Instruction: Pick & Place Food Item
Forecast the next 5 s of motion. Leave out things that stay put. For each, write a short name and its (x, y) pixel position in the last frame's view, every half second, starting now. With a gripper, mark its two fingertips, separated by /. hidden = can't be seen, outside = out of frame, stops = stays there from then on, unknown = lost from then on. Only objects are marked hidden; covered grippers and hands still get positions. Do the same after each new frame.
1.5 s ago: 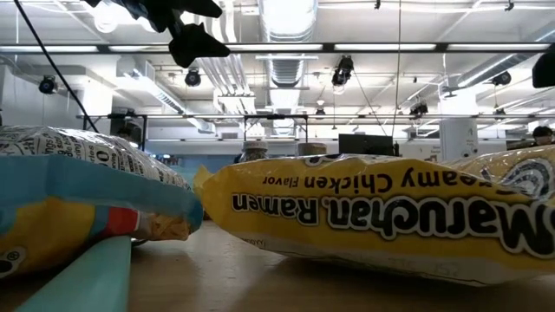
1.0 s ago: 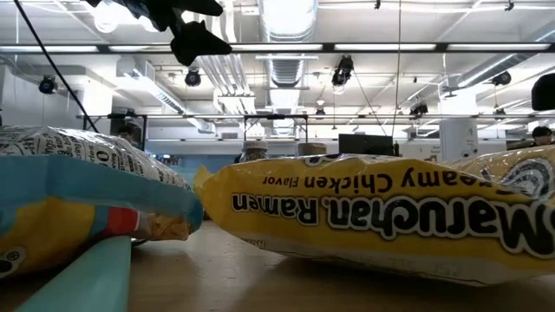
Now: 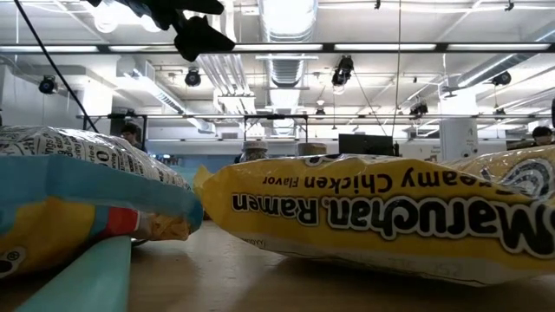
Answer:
metal spoon: hidden hidden (510, 90) (423, 79) (357, 68) (318, 60) (279, 52) (277, 51) (274, 51) (258, 60) (232, 77)
robot's left gripper: (234, 46)/(221, 12) (234, 45)/(223, 9) (230, 53)/(230, 6) (219, 46)/outside (211, 65)/(214, 4) (221, 63)/outside (220, 66)/outside (219, 52)/(220, 8) (209, 44)/(209, 43) (206, 40)/(206, 40) (175, 77)/(175, 77)
robot's right gripper: outside outside outside (423, 94)/(422, 93) (348, 57)/(347, 56) (305, 59)/(304, 59) (287, 66)/(287, 65) (278, 65)/(278, 65) (274, 60)/(273, 59) (269, 55)/(271, 51) outside/(269, 5)

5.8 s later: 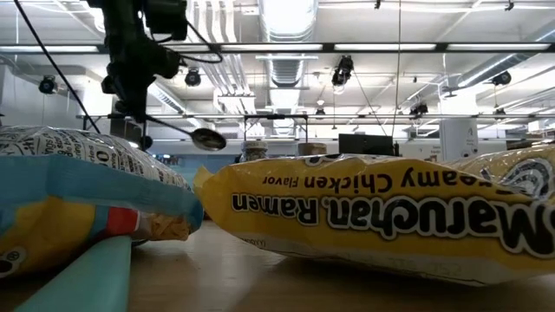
metal spoon: (180, 130) (168, 141) (156, 153) hidden hidden hidden hidden hidden hidden hidden hidden
robot's left gripper: (140, 123)/(140, 123) (113, 115)/(113, 115) (116, 141)/(116, 141) (112, 163)/(112, 163) (113, 172)/(113, 172) (121, 184)/(121, 184) (108, 198)/(108, 198) (107, 201)/(108, 201) (109, 201)/(110, 202) (123, 192)/(126, 194) (118, 157)/(119, 157)
robot's right gripper: outside/(377, 1) outside outside outside outside outside outside outside outside stops

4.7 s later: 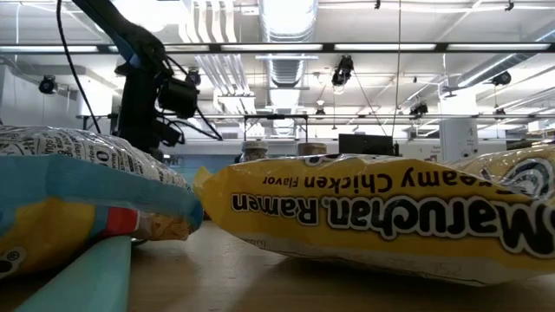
wooden-handled spoon: hidden hidden hidden hidden hidden hidden hidden hidden (171, 132) (230, 23) (230, 1)
robot's left gripper: (123, 182)/(126, 185) (122, 138)/(120, 136) (132, 120)/(112, 116) (131, 163)/(114, 165) (135, 194)/(119, 199) (128, 202)/(110, 208) (121, 213)/(105, 218) (105, 209)/(104, 209) (155, 144)/(154, 144) (221, 26)/(221, 25) outside
robot's right gripper: outside outside outside outside outside outside outside outside (344, 10)/outside outside (300, 5)/outside

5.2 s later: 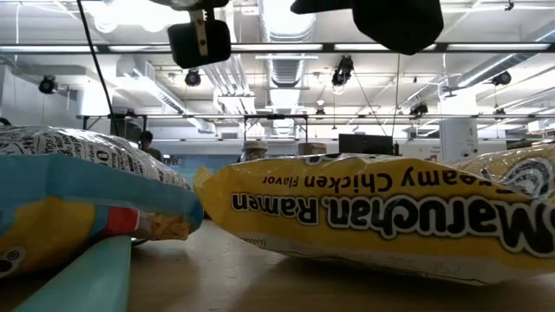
robot's right gripper: (295, 9)/outside (293, 1)/outside outside outside outside outside outside outside outside outside outside

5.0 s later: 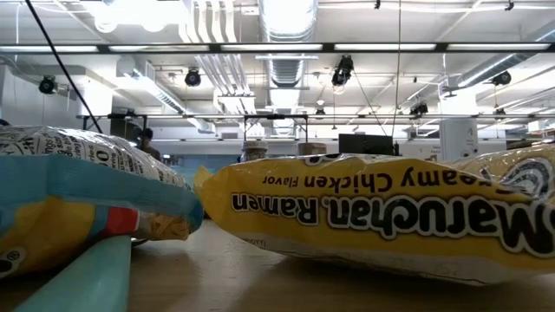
wooden-handled spoon: hidden (186, 4) (176, 76) (168, 141) (166, 171) hidden hidden hidden hidden hidden hidden
robot's left gripper: outside outside (191, 77)/(191, 76) (168, 147)/(168, 147) (152, 170)/(152, 170) (121, 191)/(121, 191) (125, 196)/(124, 197) (130, 197)/(130, 197) stops
robot's right gripper: outside outside/(292, 15) (332, 25)/(341, 36) (336, 30)/(344, 38) (340, 27)/(347, 37) (341, 24)/(347, 35) (340, 24)/(346, 35) (340, 23)/(345, 34) stops

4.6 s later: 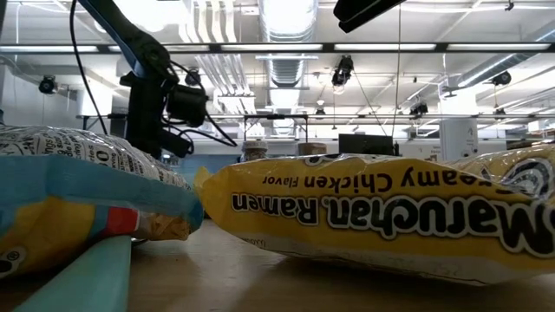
robot's left gripper: (136, 200)/(135, 201) (131, 197)/(130, 199) (136, 164)/(141, 163) (83, 124)/(96, 113) outside outside (19, 154)/outside (47, 158)/outside (40, 182)/outside (39, 197)/outside (32, 197)/outside
robot's right gripper: (337, 21)/(342, 31) (337, 21)/(342, 32) (337, 21)/(342, 31) (336, 18)/(341, 31) (334, 9)/(336, 27) (310, 14)/(310, 24) (310, 4)/(309, 22) stops

